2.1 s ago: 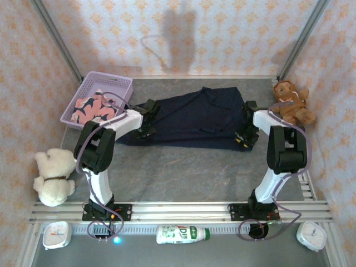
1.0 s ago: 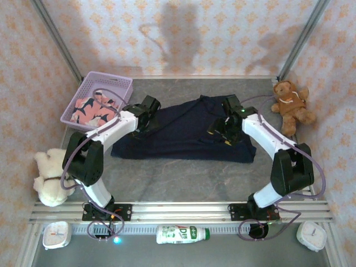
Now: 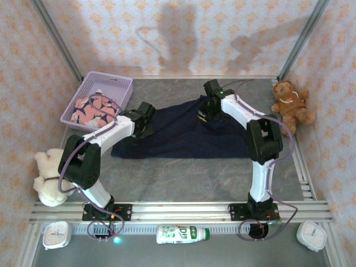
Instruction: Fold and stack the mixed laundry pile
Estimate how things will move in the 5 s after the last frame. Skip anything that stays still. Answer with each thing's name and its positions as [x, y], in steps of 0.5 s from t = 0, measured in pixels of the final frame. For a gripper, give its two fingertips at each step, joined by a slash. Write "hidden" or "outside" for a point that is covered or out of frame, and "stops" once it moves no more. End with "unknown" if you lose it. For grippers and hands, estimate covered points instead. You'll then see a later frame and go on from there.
navy blue T-shirt: [189, 130] [189, 130] [189, 130] [189, 130] [189, 135] [189, 136] [190, 139] stops
robot's left gripper: [121, 137]/[140, 131] [129, 137]/[147, 134] [126, 139]/[144, 137] [122, 136]/[139, 134] [116, 144]/[133, 142] [143, 138]/[153, 138] [139, 152]/[150, 151] [134, 135]/[149, 132] [125, 135]/[141, 131] [120, 135]/[137, 132] [118, 138]/[134, 135]
robot's right gripper: [208, 114]/[210, 115] [216, 111]/[226, 116] [257, 143]/[266, 148] [258, 148]/[262, 149] [267, 150]/[271, 152] [236, 135]/[240, 138] [241, 146]/[245, 149] [228, 128]/[231, 131] [231, 119]/[236, 125] [238, 120]/[243, 125] [239, 120]/[241, 121]

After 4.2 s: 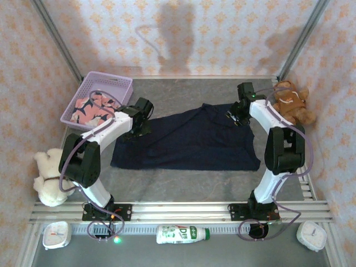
robot's left gripper: [122, 135]/[139, 131] [119, 137]/[135, 134] [117, 139]/[134, 135] [118, 141]/[134, 135] [123, 136]/[135, 132] [129, 129]/[129, 129] [117, 127]/[122, 126] [132, 130]/[142, 129] [134, 142]/[139, 142] [131, 128]/[137, 128] [131, 127]/[131, 127]
robot's right gripper: [238, 114]/[243, 120] [237, 123]/[242, 127] [240, 117]/[240, 117] [242, 103]/[243, 103] [242, 102]/[242, 102] [244, 108]/[244, 108] [246, 117]/[246, 117] [247, 118]/[247, 118] stops

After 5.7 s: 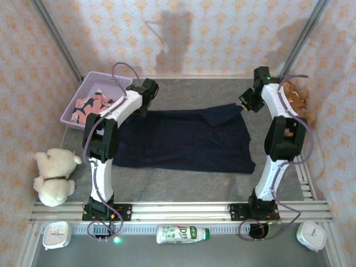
robot's left gripper: [126, 110]/[126, 111] [120, 114]/[120, 115] [114, 120]/[124, 125] [136, 119]/[147, 124] [135, 127]/[145, 131] [135, 126]/[145, 130] [154, 127]/[167, 131] [186, 148]/[197, 154] [190, 151]/[198, 154] [195, 151]/[198, 152] [195, 151]/[195, 151]
robot's right gripper: [254, 106]/[254, 106] [257, 131]/[257, 131] [258, 133]/[265, 142] [246, 122]/[250, 127] [248, 124]/[248, 125] [257, 126]/[259, 129] [245, 134]/[249, 138] [243, 149]/[247, 153] [242, 148]/[246, 151] [242, 148]/[247, 151] [245, 146]/[249, 150]

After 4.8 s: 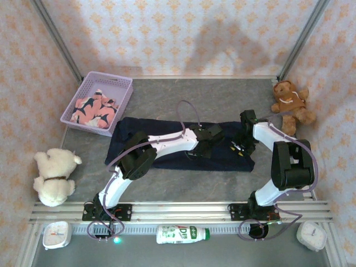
navy blue T-shirt: [180, 145] [180, 146] [178, 151] [178, 151] [181, 145] [184, 144] stops
robot's left gripper: [196, 150]/[196, 150] [192, 154]/[192, 154] [182, 150]/[193, 154] [166, 131]/[174, 133] [169, 128]/[176, 130] [172, 125]/[180, 127] [171, 126]/[179, 128] [170, 127]/[178, 129] [169, 127]/[178, 129] [169, 127]/[178, 129] [163, 125]/[173, 128]
robot's right gripper: [243, 147]/[248, 151] [251, 138]/[256, 142] [250, 138]/[255, 143] [251, 134]/[253, 135] [255, 124]/[255, 125] [257, 120]/[262, 124] [247, 153]/[252, 158] [248, 149]/[252, 153] [253, 147]/[253, 148] [256, 156]/[257, 157] [244, 145]/[248, 149]

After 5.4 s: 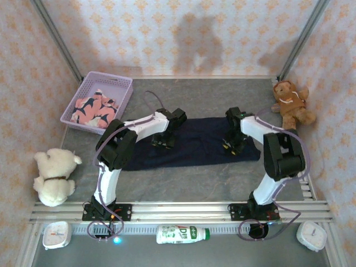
navy blue T-shirt: [185, 142] [189, 142] [192, 144] [192, 142] [203, 133] stops
robot's left gripper: [152, 141]/[162, 145] [180, 147]/[187, 149] [172, 127]/[173, 127] [165, 148]/[165, 148] [183, 145]/[184, 146] [184, 109]/[186, 109] [180, 112]/[181, 112] [180, 111]/[181, 111] [178, 110]/[180, 110] [178, 110]/[182, 109] [178, 110]/[184, 109]
robot's right gripper: [236, 144]/[240, 148] [229, 102]/[233, 106] [227, 107]/[234, 112] [217, 112]/[223, 118] [210, 99]/[216, 104] [223, 124]/[231, 130] [218, 155]/[227, 159] [211, 162]/[218, 165] [219, 165]/[219, 166] [224, 158]/[232, 162] [196, 165]/[203, 164]

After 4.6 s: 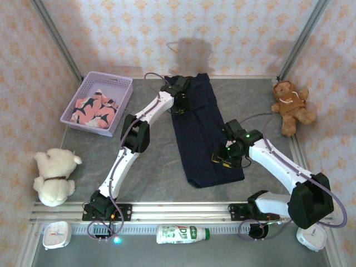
navy blue T-shirt: [202, 132] [202, 132] [202, 132] [202, 132] [198, 134] [193, 133] [190, 132] stops
robot's left gripper: [178, 110]/[183, 109] [179, 110]/[184, 109] [178, 110]/[183, 109] [178, 110]/[183, 109] [178, 110]/[183, 109] [172, 108]/[184, 107] [152, 107]/[168, 108] [148, 153]/[158, 157] [164, 171]/[170, 175] [171, 175]/[174, 178] [168, 177]/[171, 179]
robot's right gripper: [222, 155]/[230, 159] [195, 168]/[200, 167] [193, 173]/[197, 171] [196, 173]/[197, 172] [187, 171]/[192, 170] [199, 157]/[209, 156] [199, 142]/[208, 142] [192, 140]/[199, 141] stops

